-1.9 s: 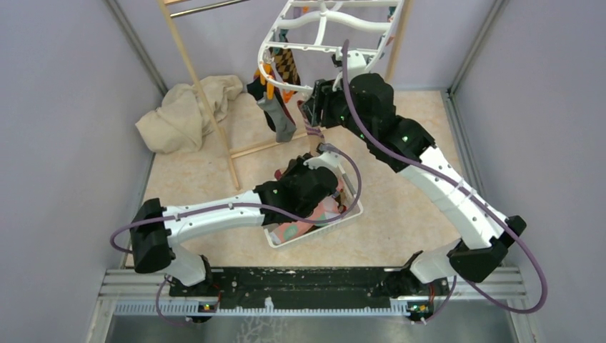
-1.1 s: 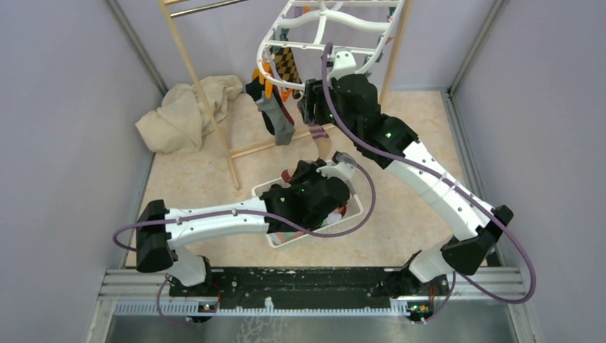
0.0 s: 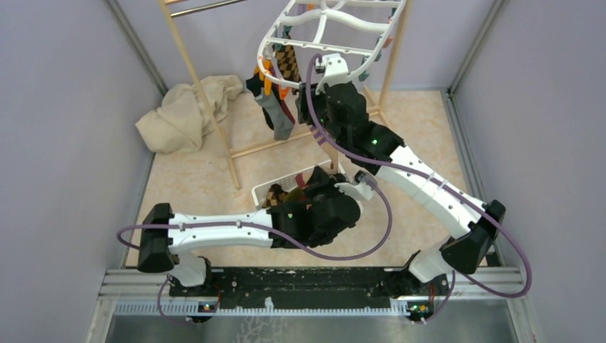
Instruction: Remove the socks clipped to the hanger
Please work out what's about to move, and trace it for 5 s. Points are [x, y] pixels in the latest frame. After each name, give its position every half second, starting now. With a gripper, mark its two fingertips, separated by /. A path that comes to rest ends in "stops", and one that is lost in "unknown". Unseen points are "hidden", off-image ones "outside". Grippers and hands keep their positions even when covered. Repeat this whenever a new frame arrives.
tan and purple striped sock: [323, 137] [326, 140] [330, 141] [329, 141] [334, 140] [332, 140] [331, 141] [336, 142] stops
grey sock: [276, 115] [278, 117] [283, 125] [284, 122] [285, 123] [283, 123] [277, 114] [282, 122] stops
black sock: [262, 101] [265, 103] [267, 112] [267, 110] [269, 112] [266, 110] [261, 100] [266, 109] stops
robot's left gripper: [319, 169]/[319, 169] [326, 169]/[326, 169] [328, 169]/[328, 169] [329, 168]/[329, 168] [329, 170]/[329, 170] [330, 171]/[330, 171] [331, 171]/[331, 171] [334, 171]/[334, 171] [336, 173]/[336, 173] stops
robot's right gripper: [297, 100]/[314, 96] [300, 109]/[318, 104] [306, 108]/[325, 104] [301, 104]/[322, 99] [315, 98]/[337, 93] [309, 103]/[330, 98] [305, 107]/[325, 102] [305, 109]/[325, 102] [300, 113]/[320, 107] [306, 109]/[327, 103] [301, 104]/[321, 97]

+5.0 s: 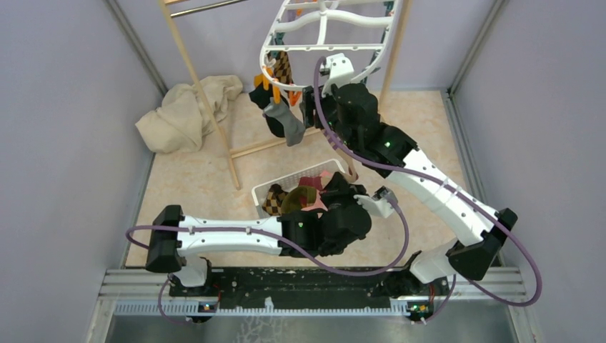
tan and purple striped sock: [336, 144] [336, 143] [338, 161] [339, 169] [341, 176] [331, 185] stops
grey sock: [286, 122] [283, 123] [283, 119] [284, 120] [285, 122] [283, 125] [280, 119] [270, 114] [266, 108] [260, 99] [268, 99]
brown argyle sock: [282, 66] [287, 67] [288, 65] [283, 66] [279, 66] [280, 68] [293, 69] [291, 70] [302, 70] [305, 64] [317, 67]
black sock: [269, 112] [269, 112] [268, 107] [267, 108] [266, 110] [266, 113] [266, 105] [258, 93] [259, 87] [258, 75] [270, 76]
purple and maroon sock: hidden [285, 103] [288, 101] hidden hidden [271, 103] [285, 103] [278, 102] [277, 92] [276, 79] [283, 75]
robot's left gripper: [340, 175]/[340, 175] [341, 175]/[341, 175] [341, 175]/[341, 175] [341, 176]/[341, 176] [326, 171]/[326, 171] [306, 172]/[318, 187] [295, 162]/[318, 184] [247, 150]/[278, 157] [235, 151]/[264, 154] stops
robot's right gripper: [301, 104]/[322, 97] [305, 99]/[324, 93] [312, 94]/[316, 93] [311, 94]/[315, 93] [315, 100]/[323, 98] [319, 116]/[343, 110] [317, 132]/[338, 124] [294, 150]/[310, 141] [268, 129]/[284, 120] [269, 116]/[270, 115] [273, 126]/[282, 123]

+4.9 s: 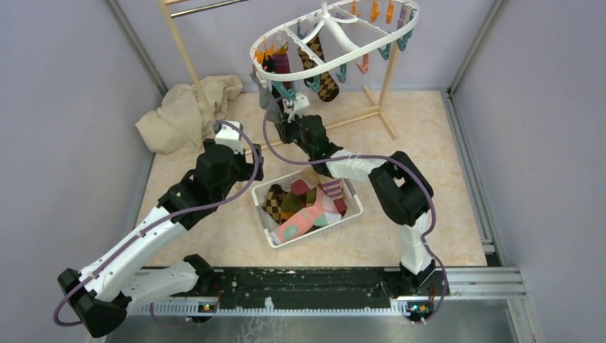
grey sock: [268, 99] [265, 99] [264, 95] [266, 102] [281, 115] [300, 126] [313, 134] [321, 138] [321, 134] [319, 129] [316, 124]
brown argyle sock: [317, 68] [319, 58] [323, 69] [332, 67] [315, 73] [285, 74] [271, 72] stops
black sock: [270, 77] [267, 66] [271, 64] [279, 66] [269, 82] [272, 105] [283, 115] [282, 109] [283, 112] [285, 118] [285, 120]
purple and maroon sock: [283, 76] [281, 70] [287, 72] [295, 76] [284, 84] [272, 103] [269, 112] [265, 107] [267, 107] [270, 109] [274, 112]
robot's left gripper: [231, 154]/[261, 158] [230, 155]/[260, 159] [229, 156]/[259, 159] [228, 156]/[258, 160] [233, 155]/[261, 163] [264, 161]/[287, 176] [290, 156]/[308, 174] [307, 154]/[323, 173] [321, 155]/[323, 157] [334, 151]/[335, 151] [323, 152]/[324, 153]
robot's right gripper: [274, 124]/[278, 122] [263, 116]/[285, 108] [255, 105]/[275, 99] [265, 108]/[265, 108] [272, 123]/[272, 123] [299, 136]/[299, 136] [317, 144]/[317, 144] [323, 152]/[323, 152] [323, 155]/[323, 155] [340, 143]/[346, 142] [388, 126]/[403, 127]

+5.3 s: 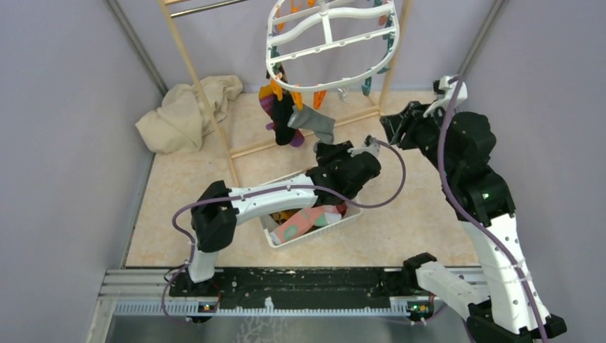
grey sock: [313, 123] [334, 124] [339, 123] [338, 120] [331, 116] [338, 112] [326, 108] [310, 109] [287, 112] [278, 116] [277, 119]
brown argyle sock: [276, 75] [270, 70] [270, 72] [272, 70] [275, 65] [280, 75] [269, 90] [294, 57] [284, 73] [279, 65] [271, 70]
black sock: [282, 118] [291, 122] [290, 127] [291, 125] [294, 117] [297, 117] [263, 132] [274, 100] [253, 100] [270, 110] [270, 115]
purple and maroon sock: [278, 116] [278, 113] [277, 117] [280, 117] [286, 114] [286, 112] [258, 126] [279, 99] [270, 95] [261, 96] [261, 101]
robot's left gripper: [320, 144]/[321, 146] [341, 142]/[342, 143] [354, 128]/[355, 129] [336, 139]/[336, 140] [328, 128]/[329, 129] [351, 119]/[352, 121] [348, 118]/[348, 120] [332, 126]/[332, 128] [306, 134]/[308, 136] [285, 142]/[287, 143] [278, 140]/[281, 141]
robot's right gripper: [383, 117]/[394, 116] [353, 104]/[359, 102] [328, 102]/[334, 100] [320, 100]/[327, 98] [349, 80]/[356, 80] [360, 69]/[369, 69] [329, 87]/[340, 83] [312, 106]/[329, 98] [348, 113]/[363, 110] [378, 72]/[392, 75] [376, 46]/[382, 50]

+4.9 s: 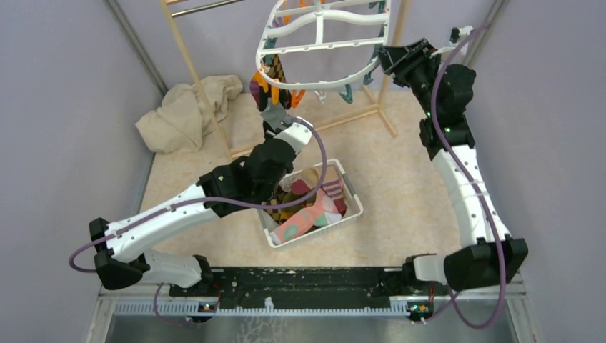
grey sock: [275, 118] [284, 119] [293, 119] [303, 124] [299, 127] [289, 131] [283, 138] [276, 139] [280, 133] [285, 130] [289, 131]
brown argyle sock: [273, 69] [268, 72] [262, 74] [265, 71] [260, 71] [254, 70] [261, 76] [262, 77] [265, 74] stops
black sock: [271, 114] [267, 117] [264, 121] [271, 116] [273, 121] [276, 126] [273, 124] [268, 121] [271, 121] [275, 121] [277, 122]
purple and maroon sock: [261, 100] [259, 104] [256, 108] [259, 105] [261, 112] [263, 117] [266, 116] [271, 117] [264, 114] [259, 112] [265, 113]
robot's left gripper: [278, 142]/[280, 143] [298, 135]/[301, 137] [314, 130]/[322, 137] [341, 127]/[346, 133] [363, 115]/[367, 121] [341, 126]/[356, 151] [312, 124]/[338, 148] [229, 121]/[261, 124] [212, 135]/[242, 133] [217, 133]/[245, 132] [229, 134]/[255, 135]
robot's right gripper: [378, 47]/[387, 52] [386, 15]/[390, 19] [417, 20]/[429, 37] [417, 55]/[439, 59] [416, 58]/[439, 63] [413, 63]/[435, 68] [358, 105]/[378, 104] [292, 160]/[314, 147] [266, 142]/[292, 132] [281, 118]/[291, 117] [310, 116]/[319, 115]

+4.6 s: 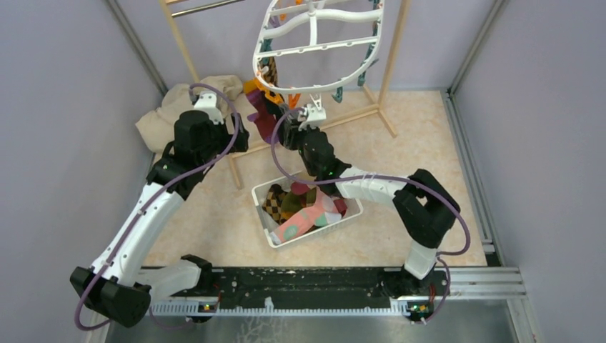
robot's left gripper: [219, 133]/[247, 132] [232, 134]/[258, 136] [255, 137]/[281, 144] [264, 133]/[290, 142] [263, 138]/[289, 150] [248, 144]/[276, 154] [249, 152]/[274, 159] [245, 168]/[270, 171] stops
robot's right gripper: [286, 123]/[295, 122] [317, 112]/[326, 112] [340, 107]/[349, 107] [350, 106]/[359, 106] [336, 113]/[358, 111] [320, 132]/[338, 126] [287, 132]/[302, 123] [270, 111]/[292, 103] [273, 132]/[297, 123] [270, 134]/[287, 129] [287, 127]/[287, 127]

